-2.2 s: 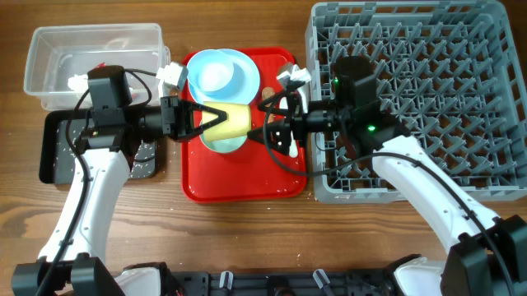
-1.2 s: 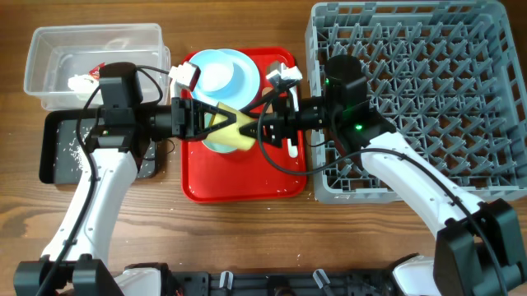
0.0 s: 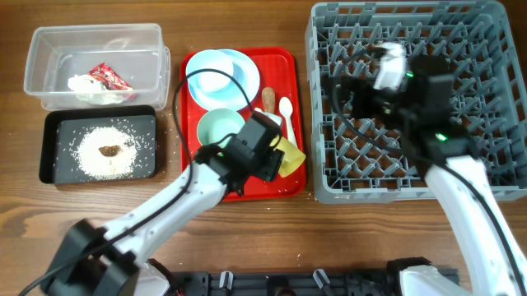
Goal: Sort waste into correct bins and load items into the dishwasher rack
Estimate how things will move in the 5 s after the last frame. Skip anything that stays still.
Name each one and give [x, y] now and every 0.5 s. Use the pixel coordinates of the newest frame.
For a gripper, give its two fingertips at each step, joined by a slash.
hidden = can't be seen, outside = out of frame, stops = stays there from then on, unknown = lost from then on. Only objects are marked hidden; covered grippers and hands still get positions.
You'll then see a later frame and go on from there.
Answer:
yellow cup: [285, 155] hidden [285, 149] hidden [252, 119] [244, 130] stops
robot's left gripper: [253, 147]/[277, 157] [270, 144]/[296, 159] [269, 148]/[290, 166] [276, 144]/[276, 144] [239, 115]/[239, 115] [242, 129]/[242, 129] stops
robot's right gripper: [327, 81]/[360, 82] [349, 81]/[386, 85] [349, 82]/[386, 87] [349, 83]/[385, 88] [315, 84]/[340, 76] [271, 127]/[263, 98] [274, 135]/[260, 102] [269, 139]/[254, 108] [259, 141]/[247, 117] [255, 141]/[245, 119] [252, 138]/[244, 119]

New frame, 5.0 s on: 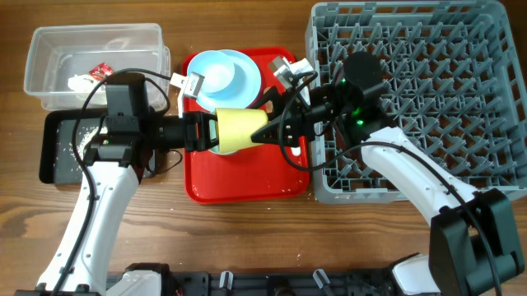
yellow cup: [242, 129] [259, 117] [267, 105] [301, 103] [338, 140] [345, 166] [340, 171] stops
green bowl: [224, 132] [224, 132] [224, 132] [224, 132] [224, 132] [224, 132] [224, 132] [224, 132] [222, 133] [262, 99] [325, 47]
robot's left gripper: [241, 127]/[242, 128] [241, 127]/[243, 128] [238, 123]/[241, 124] [206, 129]/[215, 126] [187, 132]/[197, 129] [186, 134]/[197, 130] [184, 134]/[199, 129] [180, 123]/[196, 118] [169, 130]/[204, 117] stops
robot's right gripper: [252, 138]/[244, 119] [267, 126]/[260, 109] [275, 113]/[275, 101] [298, 113]/[314, 111] [344, 153]/[369, 154] [344, 163]/[369, 164] [328, 110]/[368, 112] [256, 97]/[288, 93] [238, 130]/[252, 130] [254, 123]/[254, 123] [402, 29]/[402, 29]

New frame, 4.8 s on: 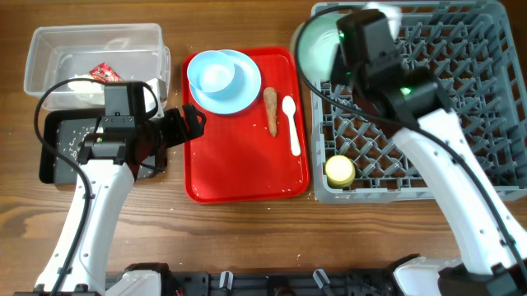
green bowl: [323, 48] [329, 46] [334, 45] [340, 44] [333, 56] stops
carrot: [270, 111] [270, 111] [270, 111] [270, 111] [270, 111] [270, 111] [270, 111] [272, 109] [264, 107] [231, 113] [186, 131]
robot's left gripper: [169, 130]/[204, 118] [169, 130]/[204, 118] [169, 130]/[204, 118] [169, 130]/[204, 117] [196, 127]/[232, 123] [253, 95]/[285, 96] [264, 104]/[281, 103] [268, 103]/[285, 102] [272, 106]/[274, 106] [184, 95]/[187, 94] [98, 135]/[101, 133]
robot's right gripper: [365, 51]/[366, 51] outside [364, 17]/[365, 17] [324, 32]/[341, 14] outside [414, 17]/[464, 34] [402, 27]/[449, 44] [387, 29]/[432, 45] [381, 30]/[425, 45] [317, 25]/[359, 29] [239, 51]/[268, 54]

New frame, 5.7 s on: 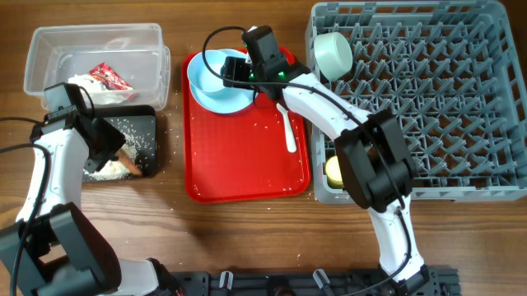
carrot: [123, 157] [141, 148] [148, 145] stops
light blue bowl: [212, 72] [210, 78] [217, 68] [252, 47] [303, 58] [355, 68] [370, 77] [362, 84] [350, 101] hidden hidden
robot's left gripper: [104, 158]/[118, 143] [100, 162]/[122, 139] [97, 166]/[125, 136] stops
robot's right gripper: [222, 71]/[245, 74] [225, 81]/[233, 83] [237, 82]/[237, 82] [324, 23]/[324, 24] [419, 81]/[419, 81] [391, 69]/[391, 69] [386, 70]/[386, 69] [368, 72]/[368, 72] [342, 99]/[358, 73] [310, 109]/[337, 76] [223, 69]/[255, 54]

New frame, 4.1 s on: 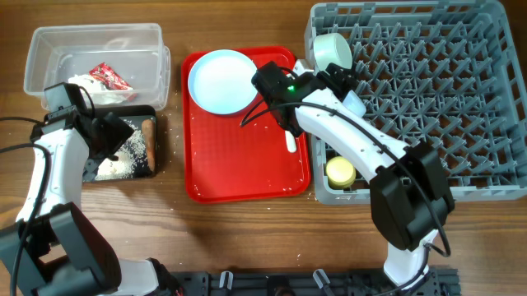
light blue plate: [224, 81] [224, 81] [224, 81] [224, 81] [221, 86] [219, 96] [286, 48] hidden hidden [384, 51] [384, 54]
robot's right gripper: [339, 102]/[355, 74] [297, 107]/[326, 75] [225, 70]/[254, 61] [247, 88]/[260, 89] [251, 92]/[257, 94] [253, 102]/[253, 102] [320, 30]/[320, 30] [437, 6]/[438, 6] [410, 29]/[410, 29] [374, 64]/[410, 38] [272, 62]/[299, 53]

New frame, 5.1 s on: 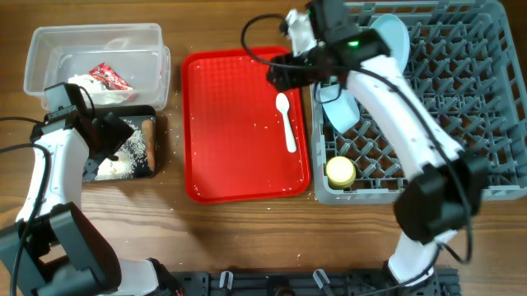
white plastic spoon: [287, 122] [287, 122] [287, 122] [287, 122] [287, 122] [285, 122] [282, 122] hidden hidden [397, 116] [387, 136]
robot's right gripper: [268, 80]/[293, 73] [275, 114]/[294, 110] [280, 117]/[293, 115] [284, 115]/[297, 112] [280, 119]/[299, 111] [271, 123]/[286, 117] [271, 118]/[285, 112] [276, 117]/[277, 117] [286, 80]/[287, 80] [415, 100]/[416, 100] [403, 115]/[411, 143]

